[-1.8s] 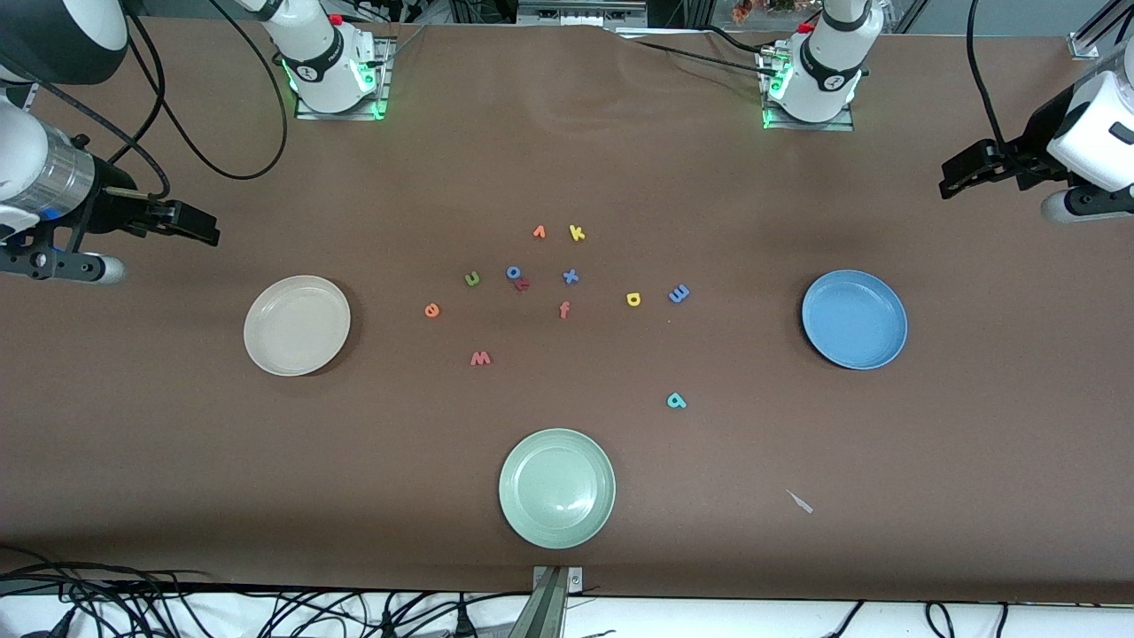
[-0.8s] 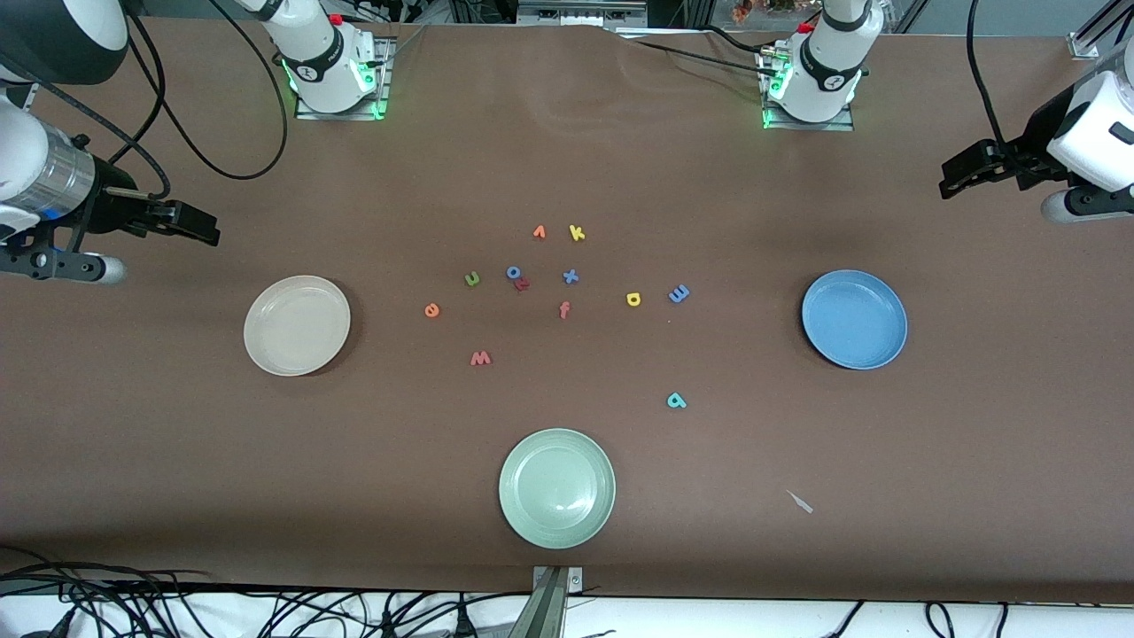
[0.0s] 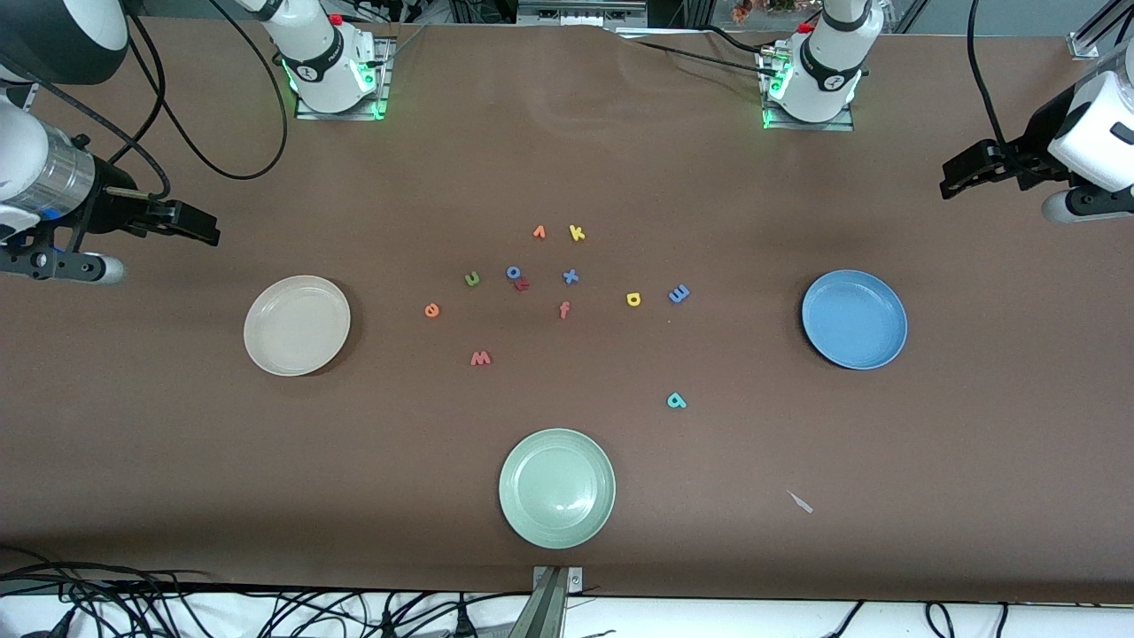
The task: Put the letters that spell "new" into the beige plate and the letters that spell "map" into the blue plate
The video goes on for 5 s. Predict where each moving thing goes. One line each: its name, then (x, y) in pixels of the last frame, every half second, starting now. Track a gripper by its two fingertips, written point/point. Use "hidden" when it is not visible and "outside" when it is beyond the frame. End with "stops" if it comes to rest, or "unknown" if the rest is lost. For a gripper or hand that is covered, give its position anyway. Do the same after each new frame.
robot's left gripper: (946, 189)/(1020, 178) (958, 190)/(1030, 177) (955, 192)/(1026, 176) (954, 192)/(1026, 176) (954, 192)/(1026, 176) (953, 192)/(1025, 176) (941, 196)/(1013, 183) (859, 233)/(926, 227) (783, 239)/(840, 240) (767, 229)/(821, 238) (715, 254)/(763, 268)
robot's right gripper: (150, 232)/(215, 240) (150, 232)/(215, 240) (151, 231)/(216, 239) (178, 236)/(242, 241) (239, 252)/(299, 253) (314, 294)/(368, 296) (367, 300)/(415, 305) (392, 312)/(437, 319) (410, 305)/(453, 312) stops

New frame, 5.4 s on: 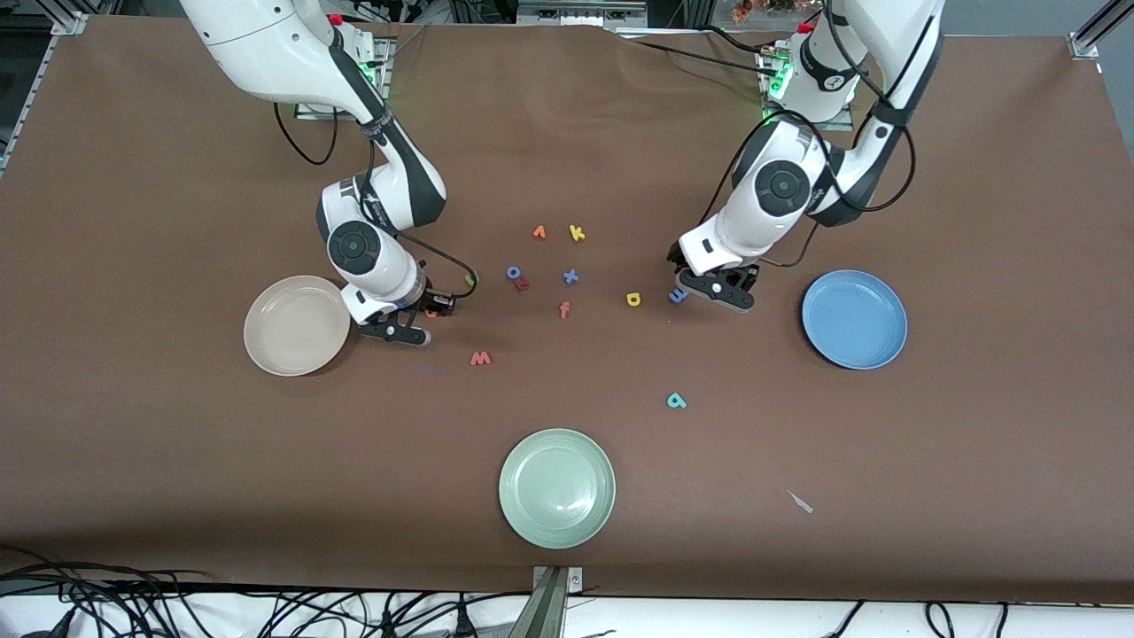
orange letter e: (432, 310) (432, 310) (432, 310) (431, 311) (398, 318) (331, 317) (317, 320) stops
blue letter m: (679, 294) (679, 294) hidden hidden hidden hidden (827, 314) stops
robot's left gripper: (682, 262)/(726, 278) (666, 258)/(702, 274) (668, 271)/(703, 285) (671, 282)/(694, 291) (681, 289)/(694, 295) (793, 303)/(806, 308) (841, 288)/(861, 296) (806, 289)/(835, 302) (680, 284)/(709, 293) (625, 280)/(653, 287) (624, 283)/(651, 289)
robot's right gripper: (422, 308)/(442, 312) (423, 309)/(441, 312) (424, 309)/(438, 312) (425, 311)/(438, 313) (395, 316)/(409, 318) (329, 315)/(343, 313) (294, 315)/(321, 310) (321, 314)/(367, 311) (380, 310)/(426, 315) (424, 285)/(466, 299) (444, 269)/(484, 283)

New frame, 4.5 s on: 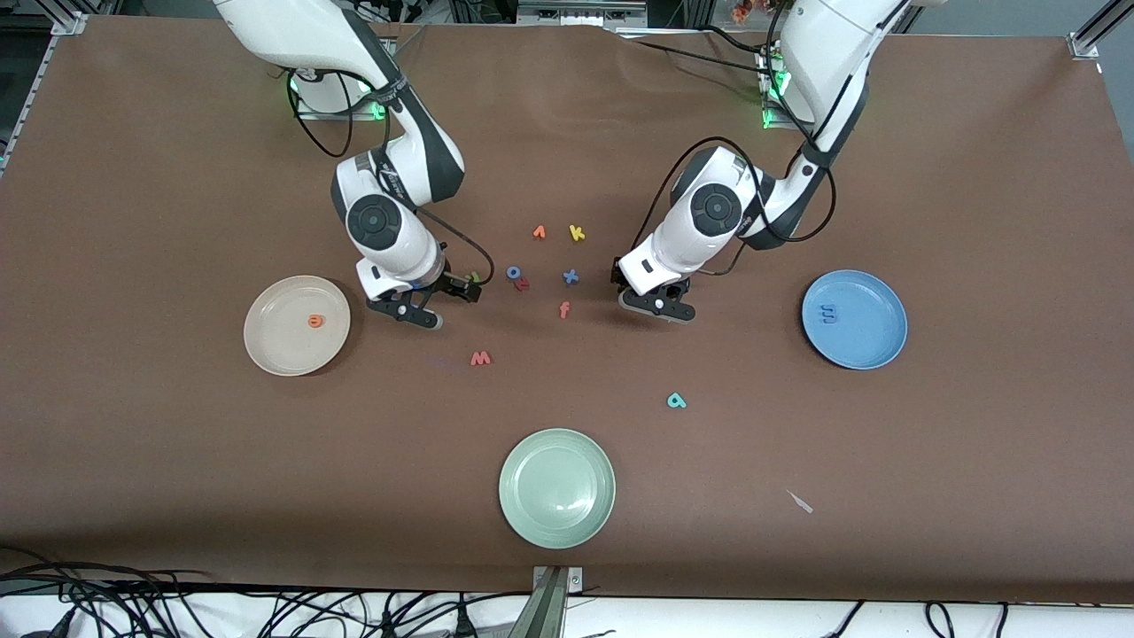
yellow letter a: hidden hidden hidden hidden (767, 326) hidden hidden hidden (875, 310) stops
robot's left gripper: (625, 281)/(653, 287) (624, 282)/(651, 289) (626, 283)/(651, 289) (634, 287)/(650, 290) (703, 311)/(718, 313) (839, 288)/(854, 293) (855, 287)/(873, 294) (792, 302)/(818, 311) (713, 324)/(756, 345) (667, 357)/(707, 378) (668, 366)/(704, 385)
robot's right gripper: (426, 284)/(468, 298) (445, 269)/(484, 282) (454, 269)/(486, 280) (458, 273)/(485, 282) (463, 276)/(482, 283) (467, 278)/(481, 283) (467, 278)/(481, 282) (452, 281)/(466, 286) (399, 291)/(414, 293) (310, 306)/(325, 305) (285, 309)/(314, 306)

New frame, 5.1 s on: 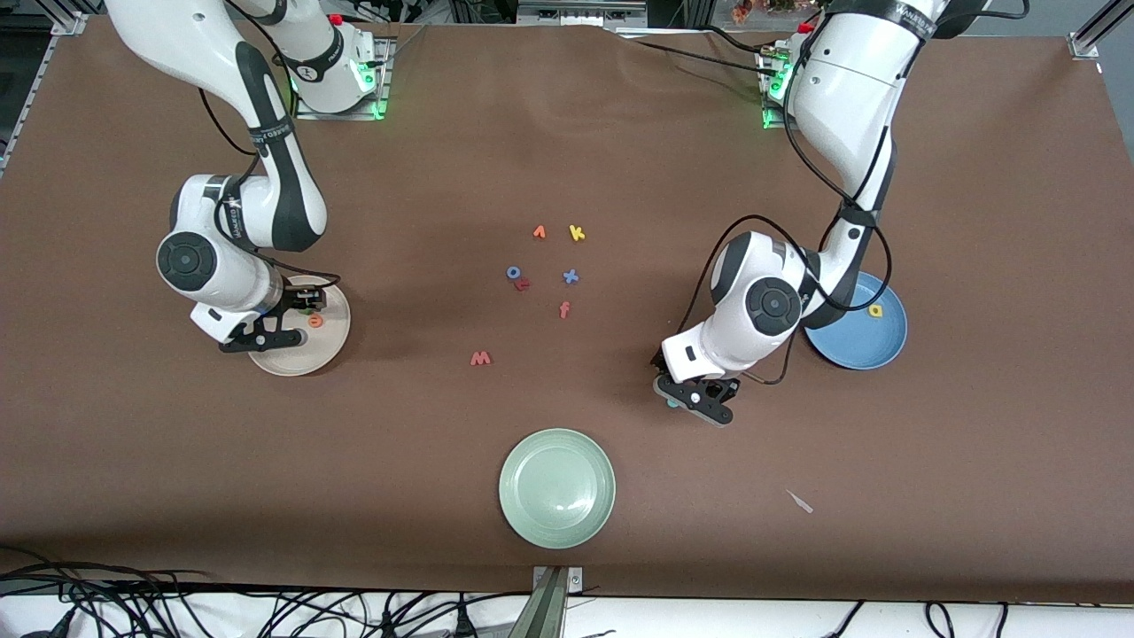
teal letter p: (675, 401) hidden hidden hidden hidden hidden hidden (858, 310) stops
robot's left gripper: (666, 367)/(702, 386) (669, 377)/(705, 394) (665, 383)/(701, 400) (664, 384)/(696, 399) (672, 391)/(690, 399) (704, 389)/(722, 396) (807, 322)/(826, 328) (865, 282)/(889, 289) (858, 280)/(906, 294) (883, 262)/(940, 279) (942, 177)/(1013, 194)
robot's right gripper: (283, 311)/(316, 307) (297, 316)/(346, 313) (354, 320)/(402, 323) (402, 331)/(448, 339) (438, 337)/(482, 349) (457, 348)/(500, 358) (458, 349)/(500, 358) (462, 351)/(497, 359) (465, 356)/(494, 363) stops

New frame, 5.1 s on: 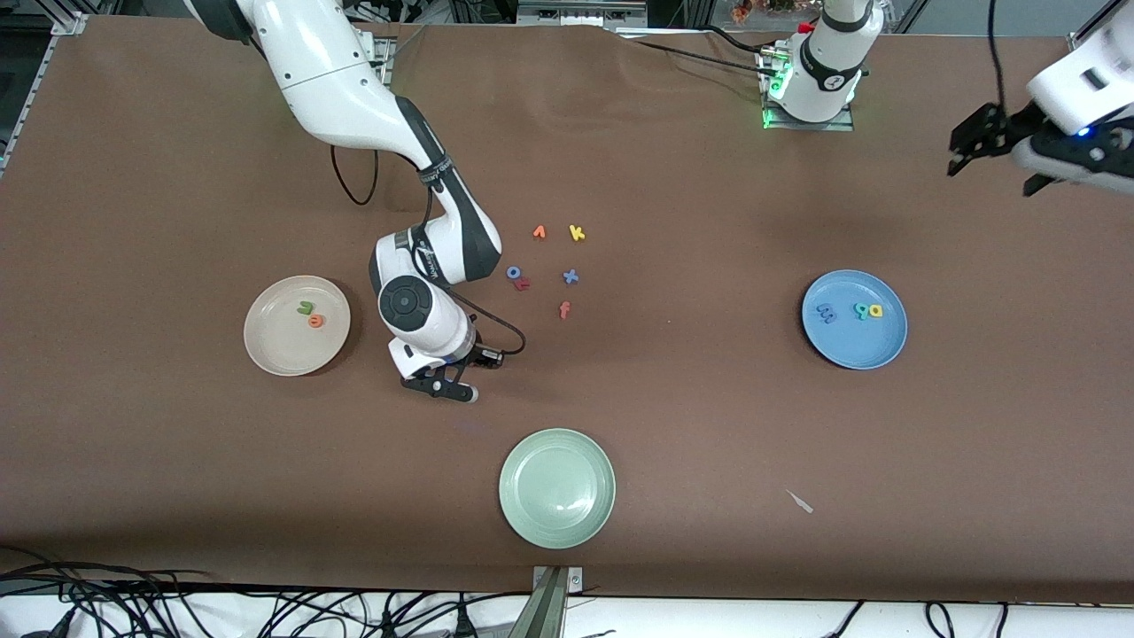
red letter w: (480, 358) (480, 358) hidden hidden hidden hidden hidden hidden (310, 317) stops
robot's left gripper: (954, 166)/(1026, 183) (987, 133)/(1068, 137) (979, 182)/(1058, 185) (967, 186)/(1046, 190) (970, 190)/(1049, 194) stops
robot's right gripper: (471, 359)/(489, 364) (471, 359)/(489, 363) (457, 354)/(475, 356) (415, 345)/(434, 344) (375, 320)/(394, 317) (316, 309)/(335, 306) (288, 315)/(316, 309) (286, 305)/(334, 297) (310, 282)/(361, 275) (306, 271)/(361, 263) (275, 258)/(335, 244)

